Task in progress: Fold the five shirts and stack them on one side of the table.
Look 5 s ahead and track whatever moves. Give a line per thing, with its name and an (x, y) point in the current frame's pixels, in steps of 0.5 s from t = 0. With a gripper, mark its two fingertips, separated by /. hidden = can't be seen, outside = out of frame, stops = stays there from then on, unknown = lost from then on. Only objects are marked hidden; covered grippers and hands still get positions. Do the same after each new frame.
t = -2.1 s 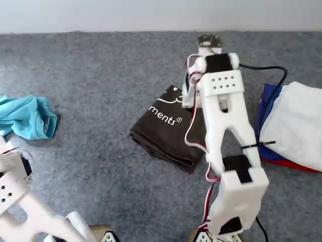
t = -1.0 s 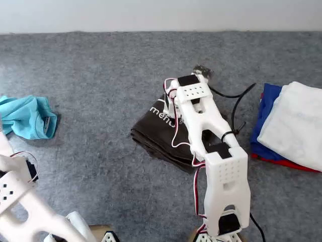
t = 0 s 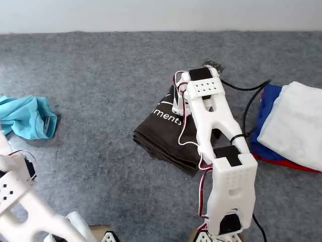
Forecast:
black printed shirt: (182, 130) (182, 130) (184, 130) (201, 126) (252, 111) (290, 106) (292, 113) (294, 118) stops
left gripper: (5, 148)/(1, 151) (5, 148)/(1, 151) (5, 148)/(1, 151) (5, 148)/(1, 151) (5, 148)/(1, 151) (5, 148)/(1, 151) (5, 148)/(1, 151) (6, 149)/(2, 152) (10, 154)/(6, 157) (9, 153)/(4, 156) (9, 144)/(2, 147)
right gripper: (189, 124)/(203, 119) (193, 125)/(202, 121) (198, 125)/(203, 123) (219, 120)/(224, 119) (270, 102)/(275, 103) (309, 103)/(315, 105) (312, 112)/(318, 115) (312, 122)/(320, 127) (306, 136)/(321, 144) (307, 133)/(321, 142) (303, 133)/(318, 142)

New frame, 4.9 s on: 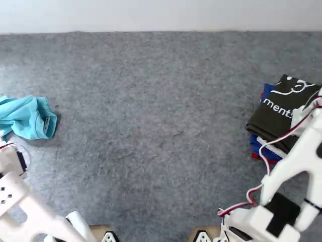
turquoise shirt: (23, 117) (23, 117) (23, 117) (24, 116) (29, 109) (91, 111) (146, 113) (143, 131) (130, 146) (122, 148) (116, 148)
left gripper: (4, 148)/(0, 151) (30, 131)/(8, 134) (49, 121)/(17, 125) (36, 113)/(25, 116) (45, 92)/(40, 93) (119, 78)/(114, 77) (162, 67)/(157, 64) (120, 94)/(114, 91) (101, 125)/(94, 121) (115, 140)/(106, 134) (121, 146)/(111, 139)
right gripper: (304, 130)/(319, 139) (298, 145)/(311, 154) (293, 157)/(303, 164) (293, 162)/(301, 167) stops

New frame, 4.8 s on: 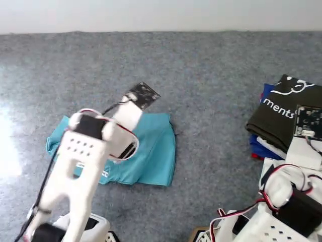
turquoise shirt: (118, 150) (113, 146) (109, 143) (105, 140) (103, 141) (103, 141) (101, 140) (94, 138) (82, 144) (68, 157) (66, 162)
left gripper: (123, 149)/(114, 142) (119, 143)/(108, 136) (115, 137)/(103, 129) (117, 142)/(103, 131) (138, 180)/(121, 159) (137, 180)/(123, 164) (122, 166)/(119, 162) (93, 128)/(88, 125) (46, 116)/(41, 116) (3, 134)/(0, 137) outside
right gripper: (294, 163)/(300, 166) (294, 163)/(300, 166) (294, 163)/(300, 166) (294, 163)/(299, 166) (291, 163)/(297, 166) (291, 163)/(297, 166) (289, 162)/(295, 165) (280, 156)/(287, 158) (251, 146)/(258, 145) (195, 136)/(201, 132) (148, 143)/(157, 136)

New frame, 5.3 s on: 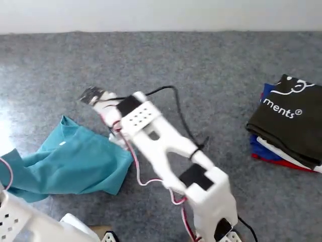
turquoise shirt: (65, 164) (68, 164) (78, 161) (104, 158) (117, 160) (117, 160) (117, 160) (117, 160) (111, 127) (106, 105) (116, 117)
left gripper: outside outside (19, 163)/(14, 166) (63, 147)/(58, 146) (69, 150)/(64, 149) (71, 151)/(66, 150) (71, 151)/(66, 150) (70, 150)/(65, 149) (37, 100)/(32, 100) (9, 58)/(3, 58) outside
right gripper: (124, 152)/(136, 141) (123, 160)/(130, 153) (132, 163)/(136, 158) (168, 158)/(173, 155) (179, 145)/(192, 137) (149, 134)/(165, 125) (148, 139)/(158, 132) (147, 140)/(152, 136) (170, 84)/(176, 81) (198, 56)/(206, 52) (238, 63)/(247, 57)

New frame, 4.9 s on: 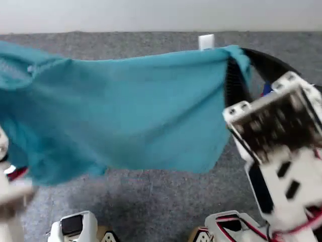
turquoise shirt: (114, 111) (127, 137) (141, 162) (141, 145) (142, 127) (140, 108) (142, 114) (141, 132) (144, 143) stops
left gripper: outside outside outside outside outside (72, 18)/(67, 16) (81, 47)/(76, 44) (88, 92)/(83, 89) (98, 152)/(93, 149) (101, 179)/(96, 174) (104, 187)/(93, 177)
right gripper: (232, 56)/(241, 50) (263, 91)/(273, 86) (293, 126)/(304, 123) (265, 93)/(274, 90) (236, 61)/(243, 58) (216, 33)/(221, 30) (212, 56)/(218, 53) (219, 92)/(224, 89) (227, 122)/(232, 119) (228, 129)/(233, 126) (231, 137)/(240, 131)

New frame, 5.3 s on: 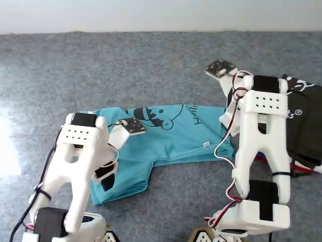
left gripper: (106, 191)/(91, 176) (103, 166)/(91, 157) (99, 140)/(92, 137) (97, 134)/(92, 132) (96, 134)/(91, 132) (96, 134)/(91, 132) (96, 134)/(91, 132) (96, 134)/(91, 132) (94, 128)/(89, 126) (91, 118)/(85, 116) (92, 125)/(86, 123)
right gripper: (232, 142)/(245, 135) (226, 129)/(238, 122) (220, 117)/(232, 110) (215, 114)/(225, 110) (210, 114)/(217, 112) (218, 107)/(224, 104) (218, 112)/(224, 109) (226, 113)/(233, 111) (228, 114)/(234, 112) (218, 122)/(224, 119) (215, 136)/(221, 133)

